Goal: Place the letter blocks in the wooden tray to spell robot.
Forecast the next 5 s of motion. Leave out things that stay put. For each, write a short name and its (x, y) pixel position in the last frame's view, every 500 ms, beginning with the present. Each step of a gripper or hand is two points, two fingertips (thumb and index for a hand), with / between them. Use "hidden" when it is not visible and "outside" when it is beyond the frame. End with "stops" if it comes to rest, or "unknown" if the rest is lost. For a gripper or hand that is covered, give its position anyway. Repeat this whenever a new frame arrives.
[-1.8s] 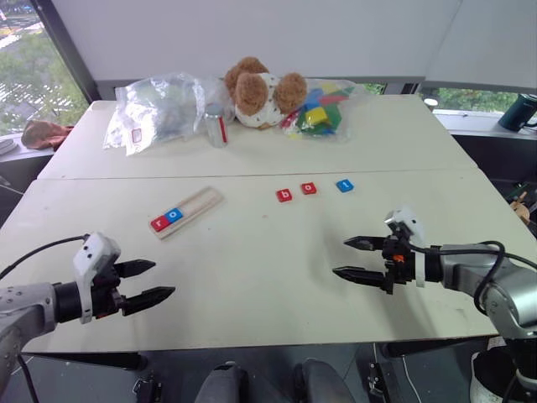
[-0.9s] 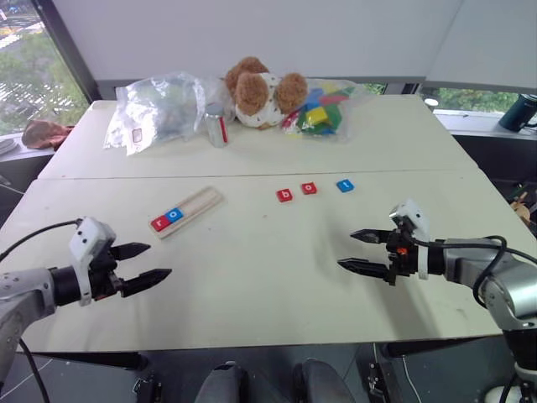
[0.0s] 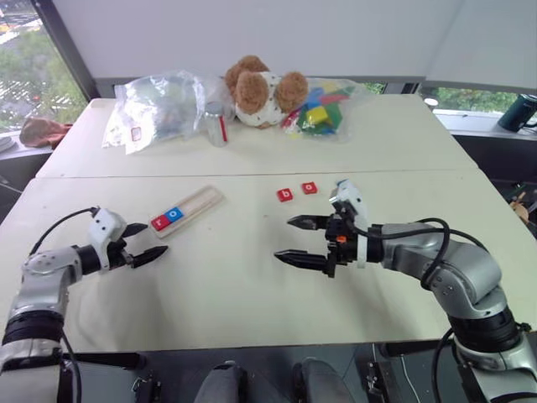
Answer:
wooden tray: (186, 212) (199, 207) (199, 207) (199, 208) (218, 221) (256, 243) (251, 243) (249, 243) (247, 244) stops
red letter r block: (160, 222) (173, 215) (172, 215) (172, 216) (190, 225) (226, 238) (221, 239) (219, 239) (217, 240) stops
blue letter o block: (174, 215) (186, 208) (186, 208) (186, 209) (204, 221) (242, 239) (237, 240) (234, 240) (232, 240) stops
red letter b block: (284, 195) (286, 195) (286, 195) (285, 195) (285, 195) (284, 195) (279, 195) (277, 195) (275, 194) (271, 195) (277, 198)
blue letter t block: (345, 186) (347, 186) (347, 186) (345, 186) (345, 186) (344, 186) hidden hidden (334, 183) stops
left gripper: (149, 226)/(169, 247) (160, 212)/(180, 233) (172, 206)/(191, 225) (179, 203)/(196, 222) (200, 213)/(209, 235) (241, 228)/(240, 256) (209, 205)/(209, 236) (179, 199)/(186, 228) (166, 198)/(180, 225) (176, 191)/(192, 217) (185, 187)/(200, 214)
right gripper: (286, 222)/(274, 254) (295, 222)/(281, 254) (302, 226)/(286, 258) (308, 226)/(290, 257) (327, 224)/(309, 253) (353, 225)/(334, 251) (316, 200)/(290, 220) (291, 189)/(263, 205) (280, 188)/(255, 201) (278, 191)/(258, 200) (283, 197)/(266, 204)

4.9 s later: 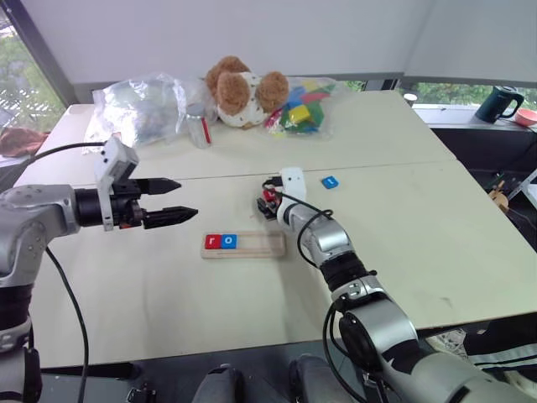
red letter r block: (212, 242) (216, 240) (220, 239) stops
blue letter o block: (228, 241) (232, 240) (235, 239) stops
red letter b block: (270, 194) (302, 215) (334, 237) (348, 245) (350, 246) (349, 246) (321, 239) (267, 230) (262, 235) (258, 237) (257, 238)
blue letter t block: (329, 182) (333, 183) (337, 184) stops
left gripper: (182, 186)/(199, 212) (194, 195)/(206, 225) (207, 204)/(213, 238) (214, 214)/(215, 250) (213, 222)/(210, 260) (210, 221)/(209, 260) (194, 220)/(195, 258) (184, 223)/(187, 261) (185, 224)/(189, 263) (185, 225)/(189, 263) (185, 221)/(191, 257)
right gripper: (277, 193)/(259, 200) (309, 214)/(292, 219) (341, 236)/(325, 239) (359, 233)/(339, 243) (363, 216)/(345, 245) (352, 234)/(345, 262) (321, 230)/(317, 248) (269, 220)/(265, 238) (263, 225)/(259, 243) (259, 228)/(256, 246) (262, 209)/(255, 231)
human hand: outside outside outside outside outside (481, 128)/(471, 128) (465, 121)/(457, 125) (469, 124)/(461, 129) (470, 130)/(462, 134) (474, 131)/(467, 135) (486, 127)/(478, 131)

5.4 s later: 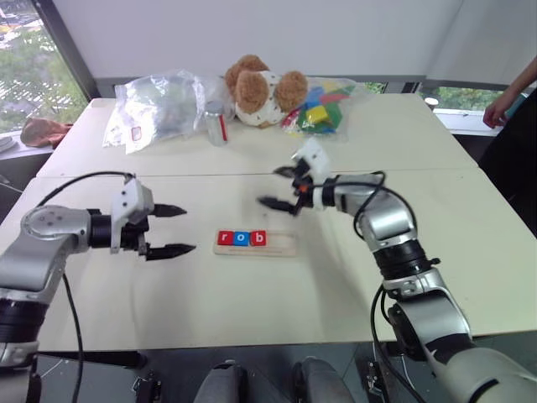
red letter o block: hidden (305, 186) (302, 186) (318, 194) (334, 222) (333, 235) (331, 235) (323, 232) (299, 230) (273, 237) (268, 236)
left gripper: (187, 212)/(196, 247) (185, 191)/(197, 225) (183, 188)/(195, 221) (195, 193)/(203, 228) (219, 198)/(221, 236) (224, 204)/(222, 243) (217, 214)/(212, 254) (200, 214)/(201, 253) (190, 217)/(192, 254) stops
right gripper: (273, 171)/(257, 200) (301, 165)/(281, 181) (306, 177)/(291, 185) (325, 190)/(310, 195) (342, 219)/(326, 222) (344, 228)/(329, 241) (343, 222)/(333, 250) (329, 221)/(323, 244) (302, 221)/(299, 239) (275, 227)/(275, 246) (270, 226)/(269, 245)
human hand: (501, 125)/(493, 128) (497, 120)/(489, 122) (494, 117)/(489, 118) outside outside outside (505, 126)/(498, 126) (495, 129)/(484, 132) (492, 134)/(481, 136) (501, 136)/(491, 140) (505, 130)/(496, 133)

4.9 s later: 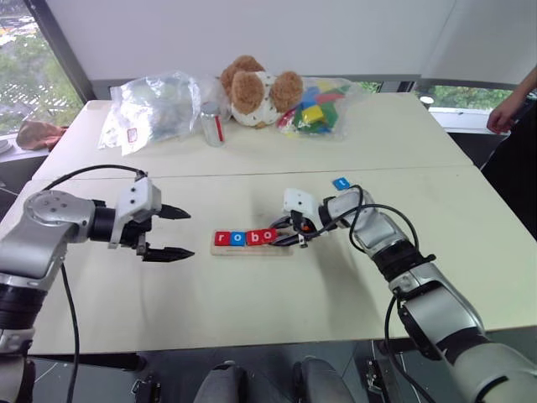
left gripper: (191, 217)/(195, 254) (193, 216)/(197, 253) (194, 212)/(199, 249) (194, 210)/(200, 246) (195, 207)/(201, 243) (200, 203)/(206, 239) (200, 209)/(205, 245) (203, 200)/(210, 236) (207, 191)/(215, 228) (202, 179)/(211, 214) (196, 187)/(205, 220)
right gripper: (270, 226)/(269, 244) (268, 228)/(268, 247) (267, 226)/(265, 244) (265, 227)/(264, 246) (265, 223)/(265, 257) (270, 223)/(266, 257) (276, 219)/(269, 250) (300, 191)/(285, 217) (325, 163)/(301, 184) (351, 168)/(324, 185) (343, 174)/(324, 189)
human hand: (506, 130)/(497, 133) (500, 130)/(492, 133) (514, 116)/(510, 118) outside outside outside outside outside outside outside outside

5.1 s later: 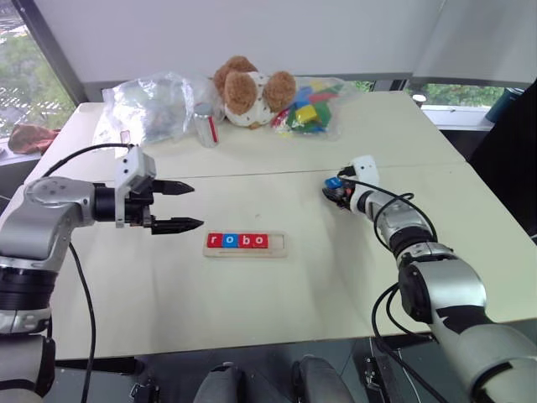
red letter r block: (214, 240) (216, 240) (217, 240) (215, 240) (213, 240) (214, 240) (213, 240) (215, 240) (218, 239) (219, 239) (224, 250)
blue letter o block: (230, 240) (232, 240) (232, 241) (230, 240) (229, 240) (230, 240) (229, 240) (231, 240) (233, 239) (234, 239) (239, 246)
blue letter t block: (334, 183) (347, 176) (350, 206) (340, 229) (334, 243) (331, 242) (311, 238) (299, 238) (288, 238) (282, 238) (284, 236)
left gripper: (195, 190)/(204, 222) (197, 197)/(206, 232) (209, 203)/(213, 241) (218, 210)/(218, 249) (221, 217)/(220, 258) (213, 216)/(215, 256) stops
right gripper: (340, 175)/(323, 190) (353, 171)/(341, 181) (361, 198)/(350, 215) (356, 216)/(349, 244) (344, 225)/(344, 258) (325, 229)/(331, 255) (312, 229)/(311, 247) (300, 229)/(299, 246) (289, 229)/(286, 246) (284, 229)/(280, 246) (281, 228)/(280, 252)

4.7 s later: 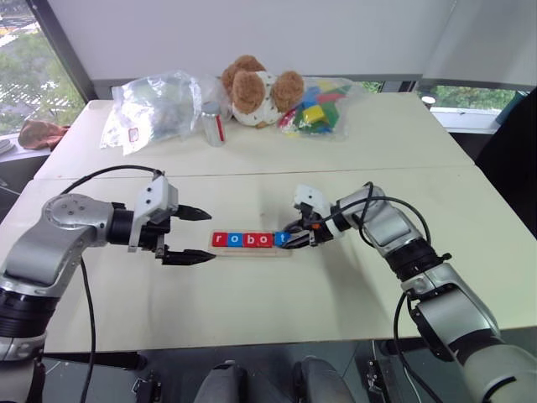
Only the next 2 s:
red letter r block: (219, 239) (227, 257) stops
blue letter o block: (234, 239) (243, 250) stops
right gripper: (284, 230)/(280, 247) (279, 227)/(279, 255) (293, 216)/(291, 248) (291, 207)/(288, 240) (298, 211)/(294, 244)

